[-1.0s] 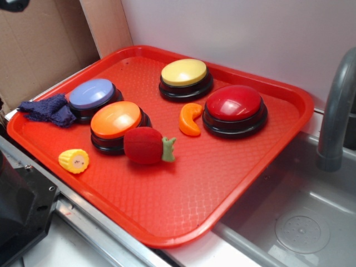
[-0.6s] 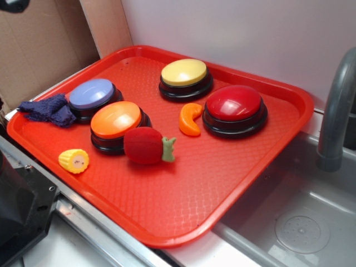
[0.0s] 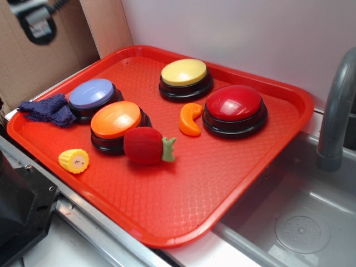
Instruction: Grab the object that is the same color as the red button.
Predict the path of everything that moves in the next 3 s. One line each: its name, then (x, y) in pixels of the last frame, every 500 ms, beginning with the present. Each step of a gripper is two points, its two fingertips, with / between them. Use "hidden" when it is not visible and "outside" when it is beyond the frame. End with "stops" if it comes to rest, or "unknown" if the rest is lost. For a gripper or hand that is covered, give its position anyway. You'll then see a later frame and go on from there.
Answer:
red plush strawberry: (148, 146) (148, 146) (148, 146) (148, 146) (148, 144) (129, 118) (99, 77)
robot's right gripper: (38, 17)/(52, 36) (97, 37)/(93, 67) (147, 80)/(133, 113) (165, 123)/(147, 155) (166, 141)/(149, 168) (157, 131)/(147, 150) (119, 82)/(120, 97)

